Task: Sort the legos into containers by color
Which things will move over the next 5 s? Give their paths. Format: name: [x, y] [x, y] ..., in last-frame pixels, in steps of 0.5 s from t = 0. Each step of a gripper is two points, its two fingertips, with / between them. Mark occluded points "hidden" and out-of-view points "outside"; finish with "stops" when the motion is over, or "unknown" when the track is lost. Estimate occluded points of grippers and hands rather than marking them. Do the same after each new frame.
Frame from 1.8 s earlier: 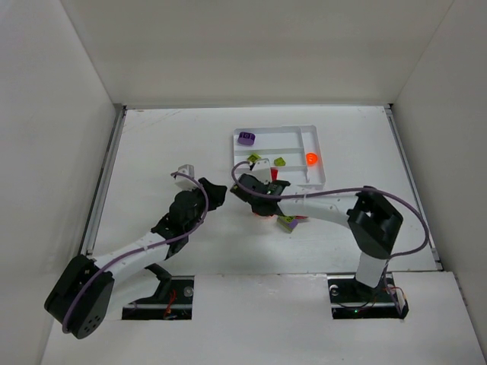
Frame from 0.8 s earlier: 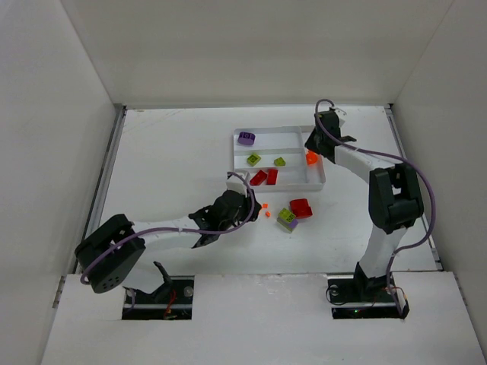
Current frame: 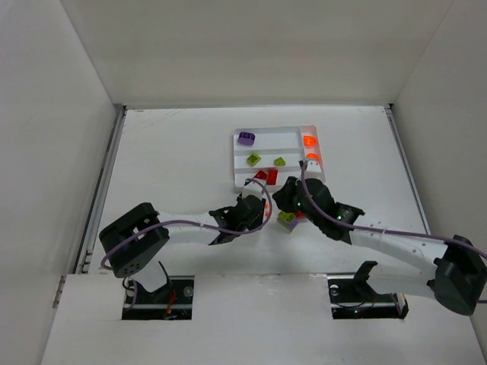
robot's left gripper: [254, 213]/[262, 216] [254, 209]/[261, 211] [252, 209]/[262, 212] [255, 210]/[260, 211] [243, 206]/[248, 206] [235, 205]/[240, 206] [230, 201]/[234, 201] [231, 201]/[236, 201] [237, 205]/[241, 205] [253, 208]/[257, 209] [279, 191]/[284, 192]
robot's right gripper: [274, 194]/[276, 194] [282, 224]/[286, 224] [281, 226]/[286, 226] [279, 226]/[285, 226] [265, 225]/[275, 224] [260, 214]/[270, 214] [261, 210]/[268, 210] [264, 210]/[267, 210] [297, 170]/[300, 170] [311, 148]/[316, 150] [323, 157]/[326, 158]

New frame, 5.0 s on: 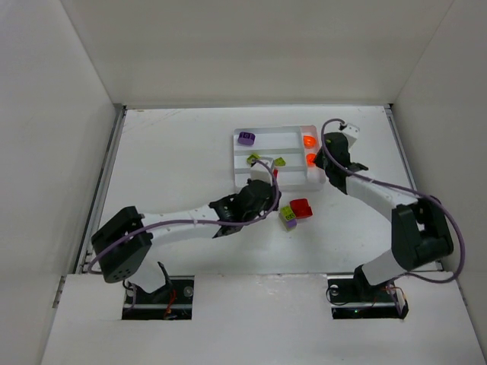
square lime green lego: [287, 213] [287, 213] [287, 213] [287, 213] hidden hidden hidden [246, 183] [242, 183] [243, 181] [236, 183]
curved purple lego: [288, 219] [288, 219] [288, 219] [288, 219] hidden hidden hidden [240, 189] [237, 189] [237, 188] [229, 189]
long lime green lego: [287, 222] [287, 222] [287, 222] [287, 222] hidden hidden [269, 207] [235, 191] [230, 190] [230, 188] [222, 189]
robot's left gripper: [276, 192]/[280, 193] [311, 176]/[316, 177] [317, 162]/[325, 164] [282, 164]/[293, 166] [232, 196]/[244, 195] [230, 203]/[241, 203] [228, 204]/[243, 201] [228, 198]/[236, 192] [226, 197]/[232, 192] [227, 200]/[234, 194] [227, 196]/[232, 191]
robot's right gripper: [320, 155]/[324, 157] [350, 182]/[355, 186] [348, 177]/[353, 181] [325, 177]/[327, 179] [281, 206]/[297, 206] [282, 213]/[290, 212] [273, 200]/[281, 200] [244, 182]/[249, 185] [240, 183]/[243, 187] [241, 181]/[244, 185] [234, 183]/[235, 187]

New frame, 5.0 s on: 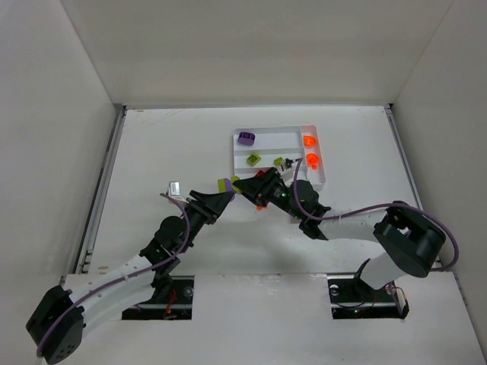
square lime green lego: [236, 183] [242, 179] [260, 160] [266, 144] hidden [289, 160] hidden [289, 160] stops
curved purple lego: [229, 189] [225, 185] [220, 181] [226, 181] [236, 183] [243, 184] [244, 182] [242, 183] [242, 186] [243, 189] [244, 192]
long lime green lego: [222, 189] [218, 186] [213, 181] [220, 181] [230, 183] [236, 184] [237, 183] [235, 185] [236, 187] [237, 190] [238, 194]
robot's left gripper: [227, 196]/[232, 191] [225, 193]/[228, 190] [222, 186]/[229, 183] [219, 187]/[226, 184] [231, 190]/[237, 189] [238, 191]/[243, 190] [243, 191]/[246, 189] [242, 190]/[244, 188] [244, 194]/[245, 191] [246, 199]/[247, 197] [245, 201]/[246, 197]
robot's right gripper: [234, 183]/[235, 187] [238, 180]/[239, 185] [258, 142]/[262, 146] [266, 150]/[273, 153] [286, 152]/[293, 155] [289, 154]/[302, 158] [247, 173]/[258, 178] [250, 177]/[256, 180] [243, 181]/[248, 182] [239, 182]/[242, 182] [241, 183]/[242, 183]

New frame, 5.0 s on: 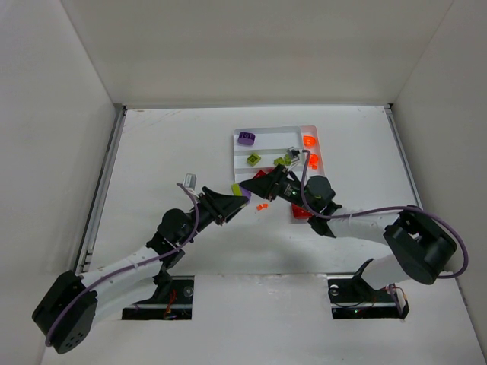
curved purple lego: [244, 192] [247, 198] [248, 198] [248, 198] [252, 188] [260, 155] [265, 137] [268, 139] [267, 143] stops
long lime green lego: [238, 194] [240, 198] [241, 199] [241, 200] [235, 197] [228, 194] [229, 194] [229, 194] [237, 186] [252, 166] [249, 160]
robot's left gripper: [245, 201]/[246, 197] [242, 200]/[244, 197] [242, 201]/[244, 198] [242, 201]/[243, 198] [232, 197]/[234, 194] [228, 196]/[231, 193] [228, 196]/[232, 194] [227, 194]/[230, 192] [231, 192]/[235, 189] [256, 168]/[262, 164] [249, 163]/[254, 157]
robot's right gripper: [241, 183]/[242, 183] [243, 187]/[245, 187] [244, 189]/[247, 190] [243, 188]/[244, 189] [259, 174]/[260, 176] [261, 135]/[264, 138] [274, 125]/[277, 131] [275, 129]/[282, 140] [298, 149]/[299, 150] [307, 167]/[310, 169] [308, 166]/[312, 169]

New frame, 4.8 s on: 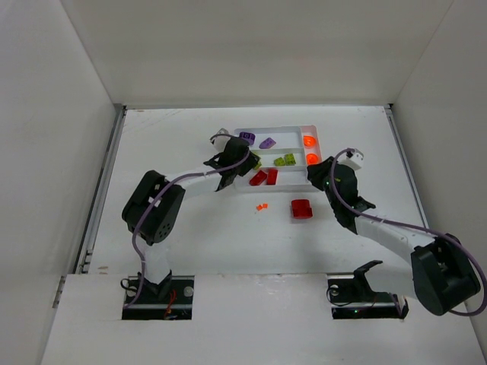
long lime green lego: [253, 160] [244, 160] stops
small red lego: [301, 204] [301, 204] [301, 204] hidden hidden hidden hidden hidden hidden hidden [276, 187]
robot's left gripper: [252, 164]/[257, 158] [248, 162]/[252, 155] [242, 163]/[249, 152] [245, 161]/[252, 152] [234, 188]/[244, 184] [236, 195]/[246, 192] [239, 198]/[249, 196] [240, 198]/[250, 196] [241, 199]/[252, 196] [241, 200]/[251, 197] [242, 203]/[249, 199]
robot's right gripper: [309, 166]/[313, 168] [306, 166]/[310, 169] [304, 166]/[311, 169] [309, 168]/[310, 169] [288, 201]/[311, 205] [291, 217]/[316, 219] [288, 207]/[312, 209] [290, 205]/[313, 208] [291, 212]/[310, 213] [289, 210]/[307, 211] [267, 196]/[279, 199]

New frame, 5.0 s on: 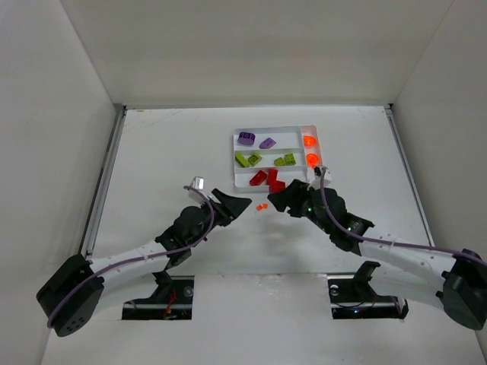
small red lego: [277, 187] [264, 183] [261, 182] [260, 184] [260, 186] [257, 188] [256, 188] [238, 179] [232, 177] stops
wide red lego: hidden [265, 193] [262, 195] [261, 197] [262, 198] [259, 200] [257, 201] [262, 197] [273, 176] hidden [290, 176]
flat rounded purple lego: hidden [258, 189] [254, 189] [254, 192] [254, 194] [252, 196] [250, 196] [233, 186] [228, 185] stops
robot's left gripper: [242, 204]/[250, 199] [242, 198]/[245, 193] [244, 195]/[246, 191] [248, 196]/[250, 192] [246, 198]/[248, 195] [250, 198]/[253, 196] [250, 197]/[252, 195] [233, 187]/[233, 186] [227, 186]/[229, 184] stops
robot's right gripper: [269, 196]/[281, 198] [256, 191]/[260, 195] [255, 193]/[256, 198] [254, 193]/[254, 199] [255, 196]/[255, 202] [253, 198]/[253, 204] [250, 199]/[250, 205] [255, 196]/[255, 202] [267, 173]/[276, 180] [281, 174]/[297, 179] [283, 169]/[301, 174]

